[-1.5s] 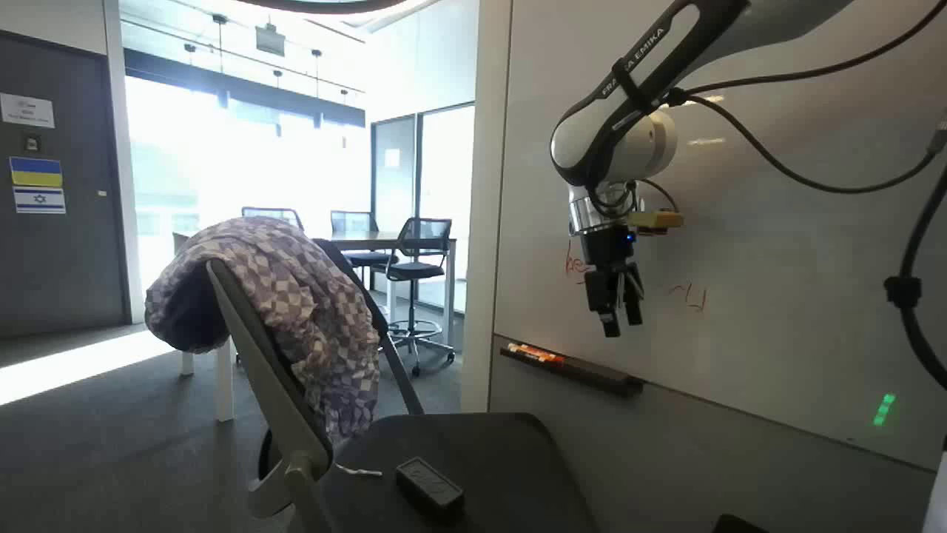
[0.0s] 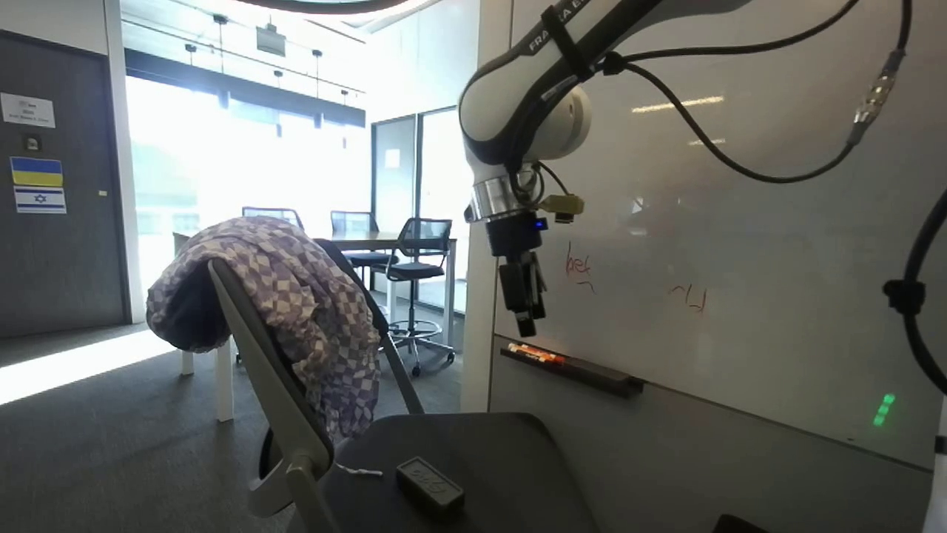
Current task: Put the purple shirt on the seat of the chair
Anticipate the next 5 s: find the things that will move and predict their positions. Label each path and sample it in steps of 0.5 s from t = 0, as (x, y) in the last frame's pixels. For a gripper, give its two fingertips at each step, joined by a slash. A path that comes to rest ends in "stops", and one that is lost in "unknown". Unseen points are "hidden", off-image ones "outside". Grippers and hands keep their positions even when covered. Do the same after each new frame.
purple checkered shirt: (291, 303) (291, 303) (291, 303) (291, 303) (288, 305) (290, 306) (299, 301) (329, 286) (384, 271) (492, 329) (505, 373)
dark navy garment: (225, 323) (225, 323) (225, 323) (225, 323) (226, 323) (230, 323) (242, 321) (260, 315) (286, 305) (327, 453) (342, 456)
mesh-back office chair: (385, 420) (385, 420) (385, 420) (385, 420) (383, 420) (383, 420) (383, 419) (383, 417) (387, 413) (397, 405) (410, 403)
gripper: (541, 318)/(532, 335) (433, 290)/(422, 309) (371, 281)/(372, 298) (312, 277)/(322, 302) (286, 289)/(293, 321) (303, 307)/(305, 319) (322, 297)/(322, 300) (357, 240)/(356, 243) (437, 200)/(436, 203) (515, 217)/(514, 220) (497, 275)/(497, 277)

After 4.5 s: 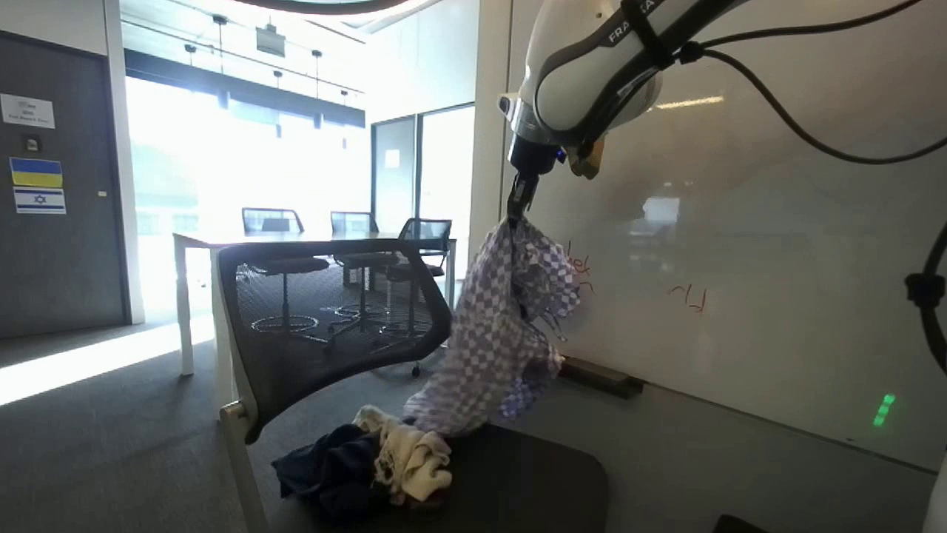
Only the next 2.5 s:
purple checkered shirt: (500, 335) (503, 374) (478, 382) (464, 426) (475, 441) (484, 449)
dark navy garment: (330, 466) (342, 456) stops
mesh-back office chair: (398, 404) (410, 403) stops
gripper: (514, 222)/(513, 225) (496, 276)/(495, 279) (454, 278)/(453, 280) (452, 349)/(450, 352) (452, 339)/(440, 353) (496, 293)/(476, 307)

